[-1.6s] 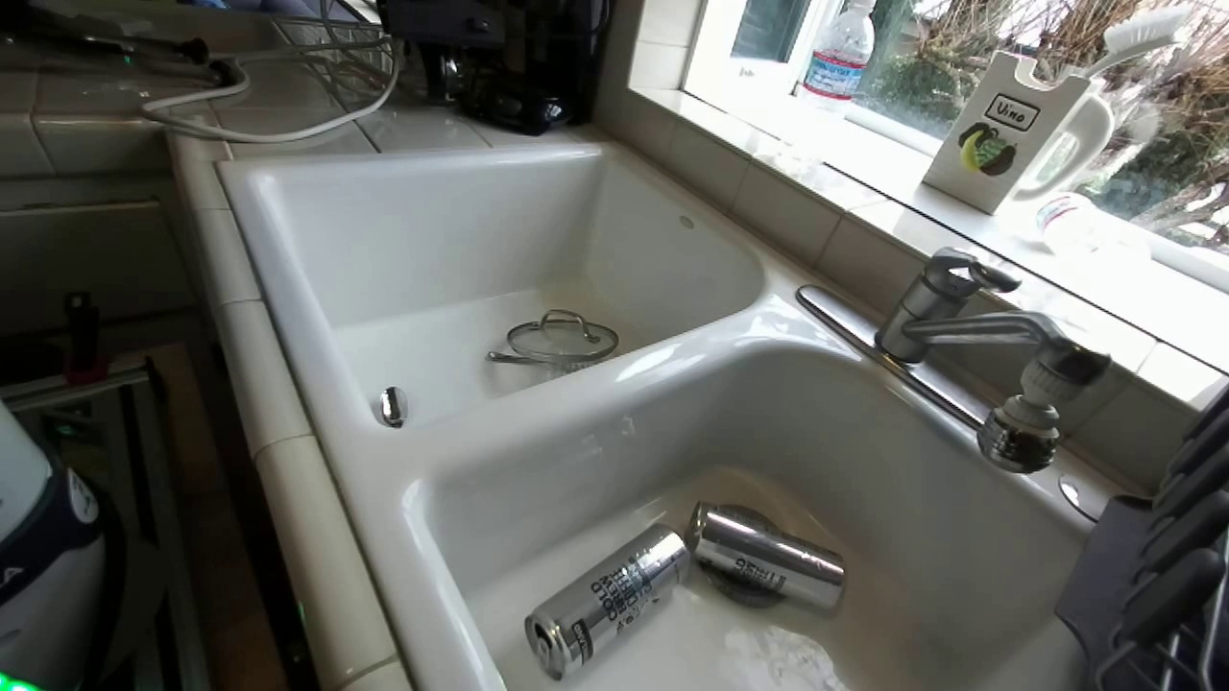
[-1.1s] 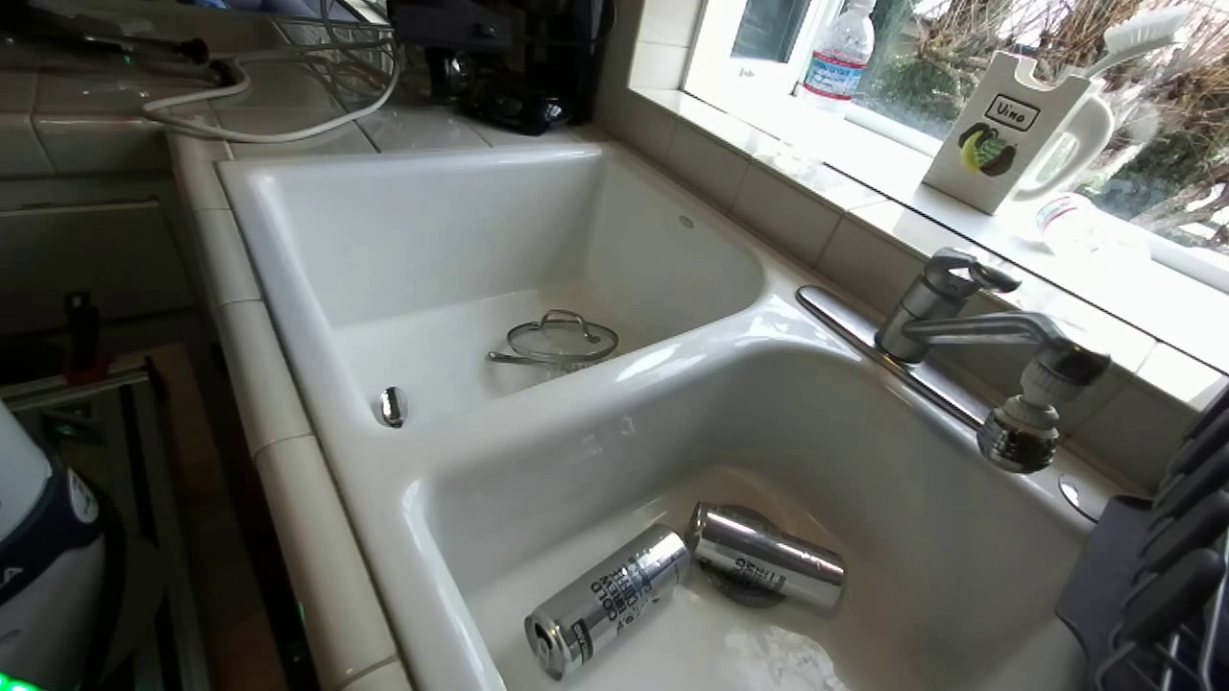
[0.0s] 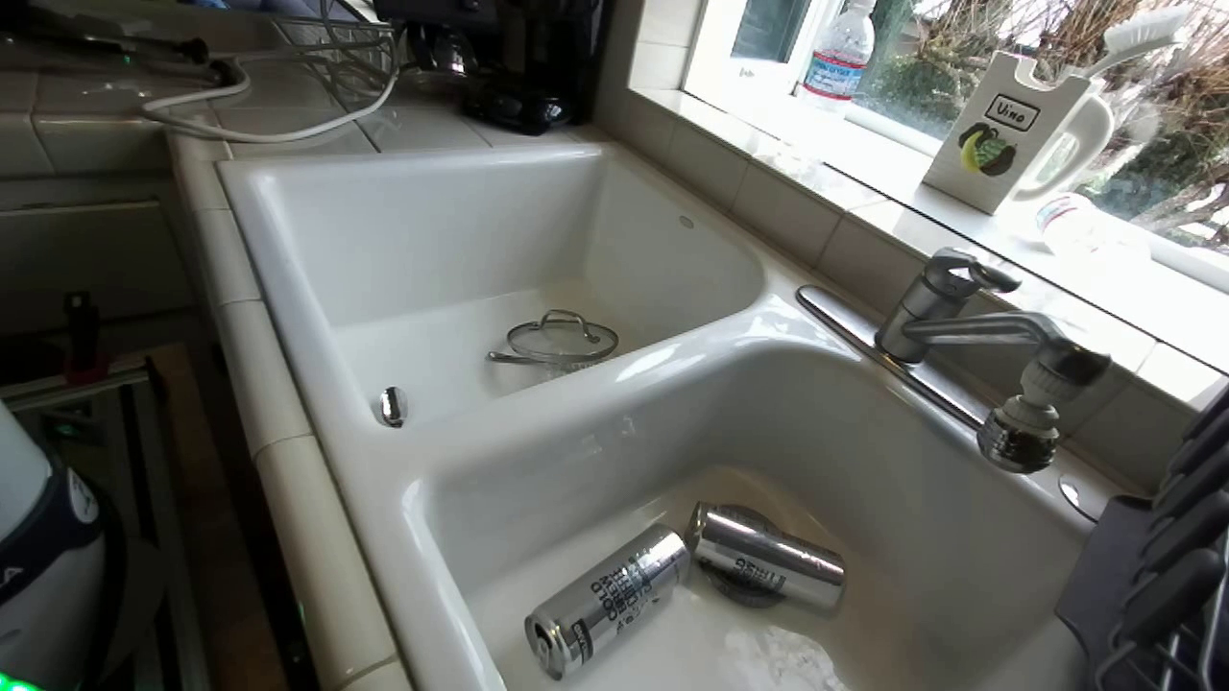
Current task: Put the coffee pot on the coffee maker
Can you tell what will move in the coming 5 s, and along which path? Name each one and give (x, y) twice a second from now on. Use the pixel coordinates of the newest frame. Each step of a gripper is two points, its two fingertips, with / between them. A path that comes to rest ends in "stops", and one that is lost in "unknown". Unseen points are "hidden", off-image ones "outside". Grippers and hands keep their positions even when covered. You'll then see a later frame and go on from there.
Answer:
black robot gripper: outside outside outside (399, 24)/(470, 20) (399, 25)/(470, 22) (399, 26)/(467, 24) (400, 27)/(465, 25) (402, 27)/(463, 26) (408, 27)/(455, 27) (420, 27)/(437, 27) (419, 16)/(435, 16)

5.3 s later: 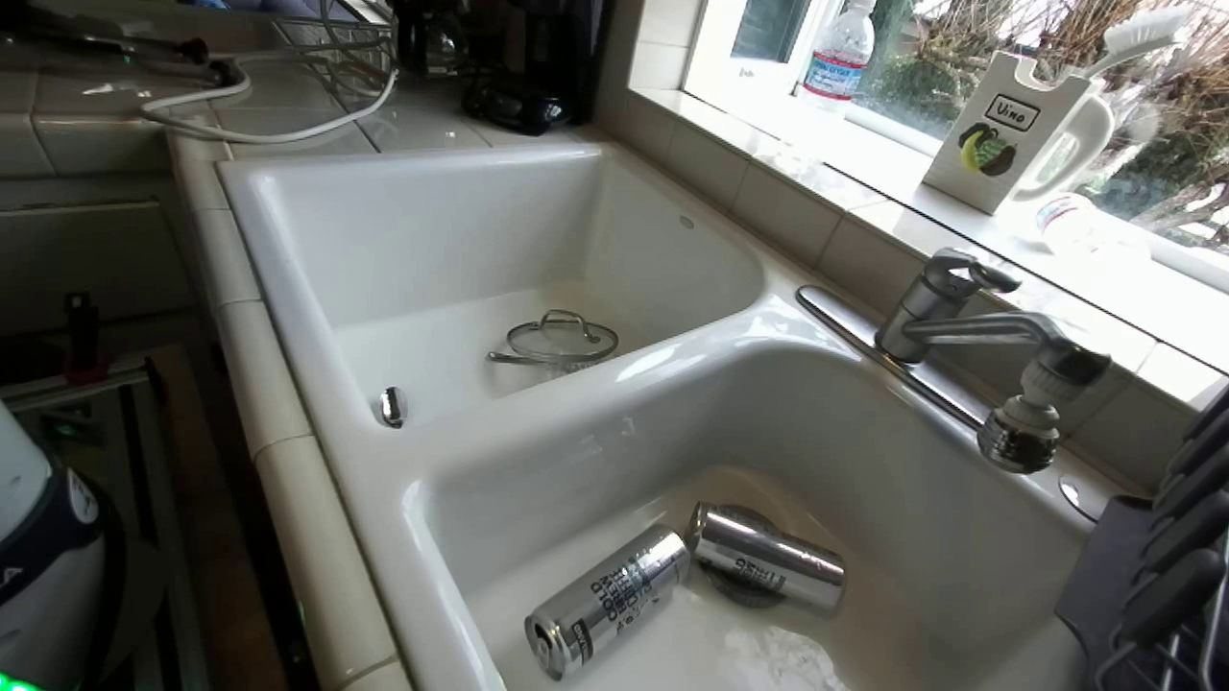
glass coffee pot with black handle: (438, 38) (437, 32) (436, 27) (435, 26) (438, 23) (458, 22) (476, 33) (492, 41) (507, 49) (517, 51) (523, 53)
black robot gripper: (419, 10)/(434, 10) outside outside outside outside outside (455, 4)/(470, 4) (472, 10)/(488, 10) (489, 16)/(505, 16) (501, 19)/(517, 19) (508, 20)/(524, 20)

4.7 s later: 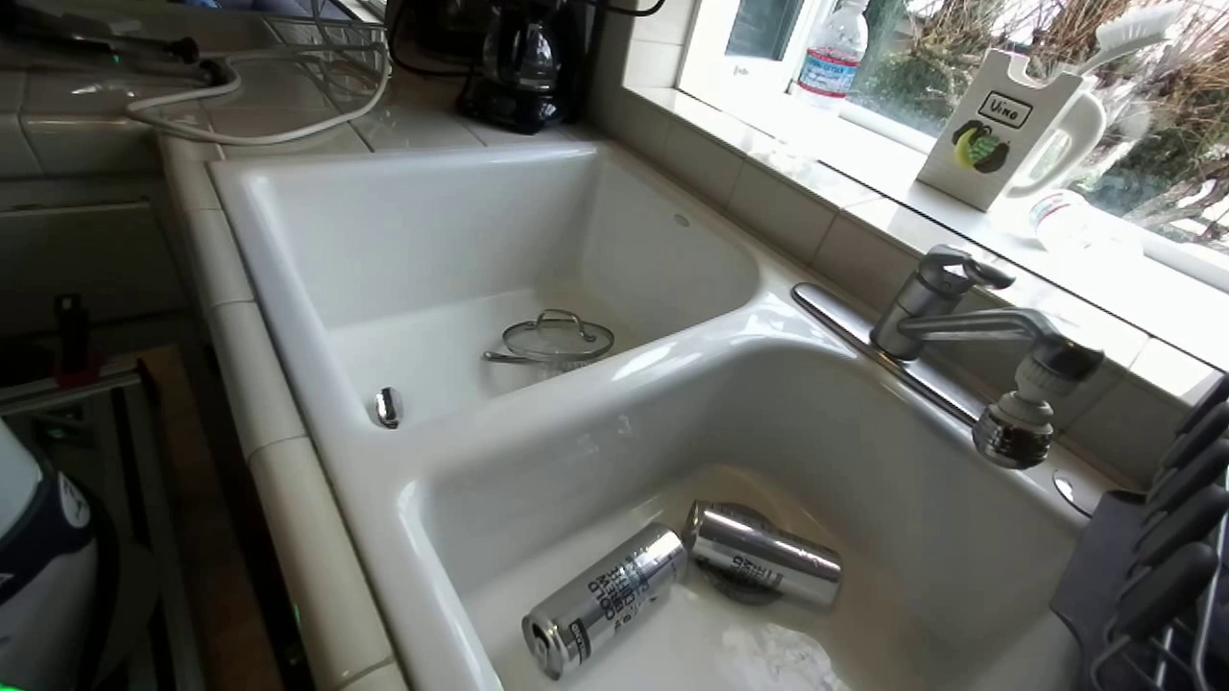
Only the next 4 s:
black robot gripper: (505, 19)/(520, 19) (510, 21)/(525, 21) (508, 22)/(530, 22) (503, 21)/(535, 21) (493, 15)/(542, 16) (484, 10)/(550, 12) outside outside outside

